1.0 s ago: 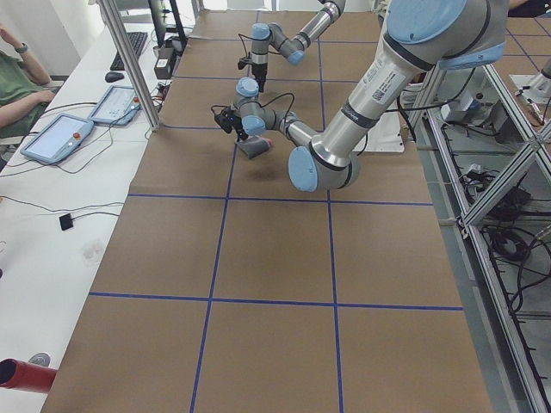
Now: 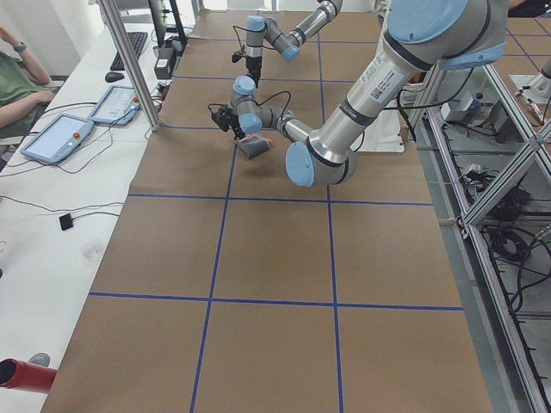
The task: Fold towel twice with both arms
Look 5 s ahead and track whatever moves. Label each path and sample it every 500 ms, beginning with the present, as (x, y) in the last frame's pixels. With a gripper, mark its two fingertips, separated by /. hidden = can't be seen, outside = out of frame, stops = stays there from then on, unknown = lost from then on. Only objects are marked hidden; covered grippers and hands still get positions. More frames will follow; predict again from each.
robot's left gripper: (235, 138)/(222, 125) (229, 138)/(217, 124) (208, 148)/(197, 132) (186, 188)/(182, 168) (187, 246)/(197, 223) (185, 281)/(202, 254) (196, 324)/(214, 296) (211, 299)/(224, 272) (244, 281)/(252, 252) (249, 282)/(255, 253) (240, 285)/(246, 256)
robot's right gripper: (250, 93)/(255, 87) (241, 78)/(248, 73) (238, 60)/(243, 53) (245, 37)/(246, 28) (257, 18)/(256, 10) (263, 10)/(262, 3) (267, 10)/(266, 0) (269, 12)/(269, 3) stops

